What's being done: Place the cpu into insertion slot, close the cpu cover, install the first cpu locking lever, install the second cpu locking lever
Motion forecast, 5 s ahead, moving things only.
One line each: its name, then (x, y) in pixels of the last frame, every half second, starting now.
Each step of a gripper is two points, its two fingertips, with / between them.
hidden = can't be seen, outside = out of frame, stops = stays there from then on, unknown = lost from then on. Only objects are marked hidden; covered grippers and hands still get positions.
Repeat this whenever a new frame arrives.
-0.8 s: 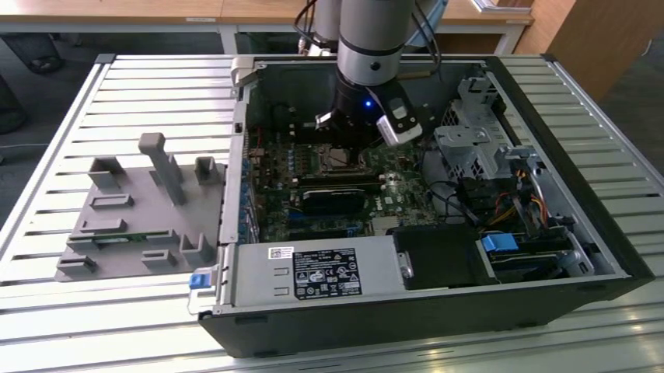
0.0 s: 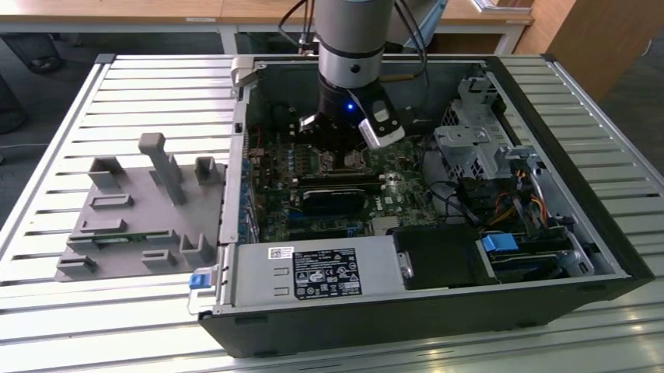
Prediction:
gripper: (343, 181)/(343, 181) (341, 183)/(341, 183) (340, 185)/(340, 185) (336, 187)/(336, 187) (335, 188)/(334, 188) (333, 190)/(333, 190) (332, 191)/(332, 191) stops

